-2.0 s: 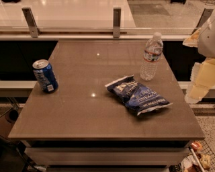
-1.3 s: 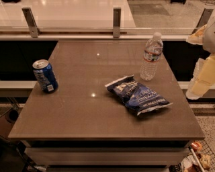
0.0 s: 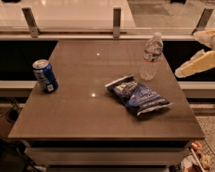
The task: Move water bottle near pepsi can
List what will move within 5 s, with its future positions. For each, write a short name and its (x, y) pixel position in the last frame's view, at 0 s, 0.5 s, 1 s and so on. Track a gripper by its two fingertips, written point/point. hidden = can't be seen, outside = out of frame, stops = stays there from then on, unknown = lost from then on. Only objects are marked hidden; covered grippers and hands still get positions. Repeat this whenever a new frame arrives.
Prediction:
clear plastic water bottle: (152, 57) (152, 57) (152, 57) (152, 57) (152, 57) (152, 57) (152, 57) (150, 56) (149, 56) (146, 52) (136, 51)
robot gripper: (176, 74)/(194, 35) (167, 72)/(187, 36) (158, 70)/(180, 38) (151, 68)/(174, 40) (149, 67)/(172, 42) (146, 62)/(165, 40) (145, 56)/(157, 43) (144, 55)/(155, 44) (143, 55)/(153, 44) (139, 51)/(150, 39) (129, 50)/(140, 38)

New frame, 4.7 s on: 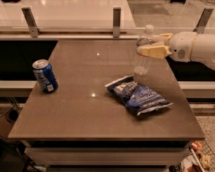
clear plastic water bottle: (145, 51) (132, 51) (120, 50) (106, 52) (92, 56) (80, 60) (74, 63) (71, 66) (68, 68) (66, 69) (65, 69)
robot gripper: (138, 50)/(149, 38) (125, 50)/(136, 37) (112, 51)/(122, 37) (97, 52)/(108, 38) (83, 56)/(94, 41) (71, 60)/(81, 46) (65, 63)/(74, 49) (61, 66)/(70, 52) (58, 68)/(67, 54) (57, 69)/(65, 55) (56, 69)/(65, 54)

